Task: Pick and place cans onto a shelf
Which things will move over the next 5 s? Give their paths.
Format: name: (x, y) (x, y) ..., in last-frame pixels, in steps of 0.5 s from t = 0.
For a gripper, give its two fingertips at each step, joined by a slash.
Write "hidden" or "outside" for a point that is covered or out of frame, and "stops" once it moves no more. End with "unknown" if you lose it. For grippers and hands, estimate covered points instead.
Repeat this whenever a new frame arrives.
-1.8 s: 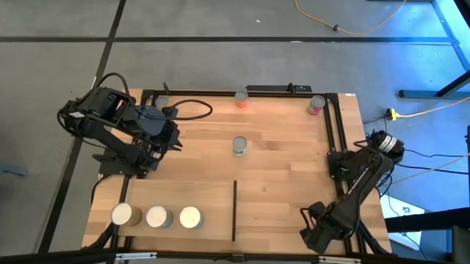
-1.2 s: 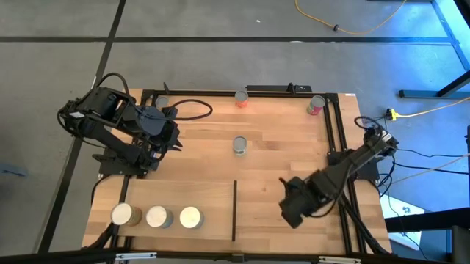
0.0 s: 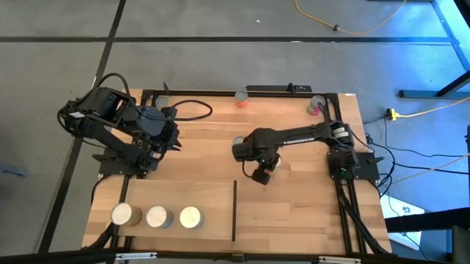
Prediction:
robot's left gripper: (181, 148)/(180, 150) (181, 148)/(180, 150) (181, 147)/(180, 150) (186, 144)/(185, 147) (212, 147)/(211, 149) (256, 165)/(255, 167) (268, 174)/(267, 175) (272, 169)/(270, 171) stops
robot's right gripper: (272, 168)/(272, 168) (272, 171)/(272, 170) (266, 172)/(267, 169) (245, 157)/(246, 154) (264, 138)/(266, 134) (295, 122)/(297, 118) (303, 118)/(304, 115) stops

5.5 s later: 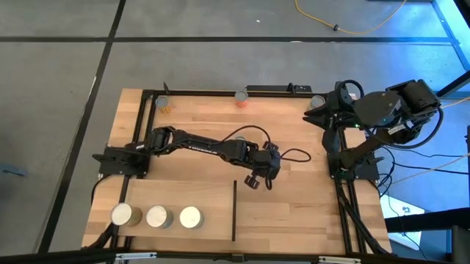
orange can with white lid: hidden hidden hidden hidden hidden hidden hidden (252, 153) (228, 165) (214, 193) (219, 213)
robot's left gripper: (271, 167)/(270, 169) (272, 168)/(271, 170) (271, 169)/(270, 171) (268, 169)/(267, 171) (268, 169)/(267, 170) (269, 168)/(269, 168) (270, 165)/(270, 165) (252, 158)/(252, 158) (221, 164)/(221, 164) (208, 201)/(208, 201) (213, 218)/(213, 218)

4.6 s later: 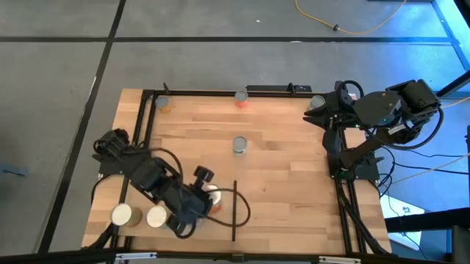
orange can with white lid: (212, 199) (219, 213) (221, 217) stops
robot's left gripper: (207, 204)/(207, 204) (214, 219)/(214, 219) (216, 220)/(216, 221) (215, 222)/(213, 224) (222, 200)/(221, 202) (211, 143)/(211, 145) (199, 129)/(199, 131) (186, 116)/(186, 118) (182, 113)/(182, 115) stops
robot's right gripper: (303, 119)/(304, 115) (303, 119)/(304, 115) (303, 122)/(304, 118) (303, 122)/(304, 118) (303, 122)/(304, 118) (295, 129)/(295, 125) (276, 128)/(276, 124) (259, 121)/(259, 118) (248, 135)/(247, 133) (245, 139)/(245, 137) (243, 146)/(242, 143)

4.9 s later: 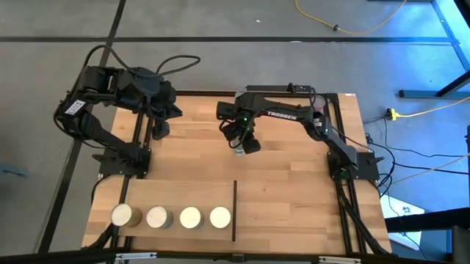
green can with grey lid: (239, 146) (239, 146) (239, 146) (239, 146) (239, 145) (235, 144) (233, 139) (234, 135) (229, 133) (221, 137) (217, 149)
robot's right gripper: (244, 144)/(242, 141) (242, 149)/(241, 146) (249, 152)/(248, 150) (244, 147)/(243, 144) (245, 149)/(244, 146) (238, 146)/(237, 145) (235, 139)/(235, 139) (237, 139)/(237, 138) (234, 135)/(234, 135) (226, 140)/(226, 140) (221, 151)/(221, 151)

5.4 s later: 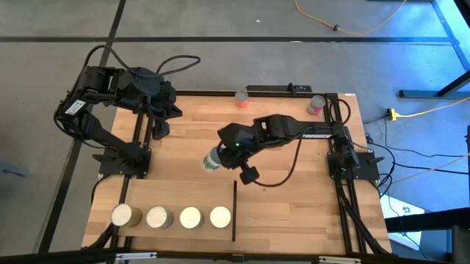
green can with grey lid: (214, 159) (217, 169) (221, 179) (223, 184) (224, 185) (224, 184) (224, 184) (224, 184) (223, 188) stops
robot's right gripper: (223, 164)/(222, 164) (228, 176)/(228, 175) (231, 184)/(231, 184) (233, 186)/(233, 186) (234, 189)/(233, 188) (232, 190)/(230, 188) (230, 184)/(229, 183) (226, 163)/(226, 163) (228, 175)/(228, 175) (230, 154)/(230, 154) (246, 150)/(246, 150)

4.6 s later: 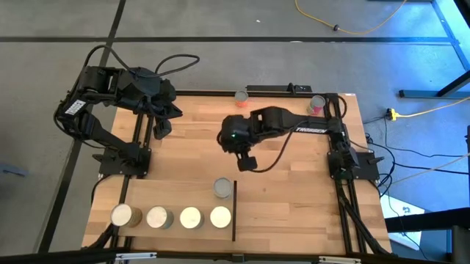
robot's left gripper: (182, 113)/(182, 115) (182, 113)/(182, 115) (180, 113)/(181, 114) (176, 104)/(177, 106) (175, 98)/(176, 99) stops
robot's right gripper: (230, 149)/(230, 149) (248, 141)/(248, 141) (252, 118)/(252, 118) (258, 102)/(258, 102) (265, 92)/(265, 91) (267, 99)/(267, 99) (281, 102)/(281, 102) (295, 97)/(296, 96) (302, 97)/(302, 97) (302, 96)/(306, 94) (308, 102)/(312, 101)

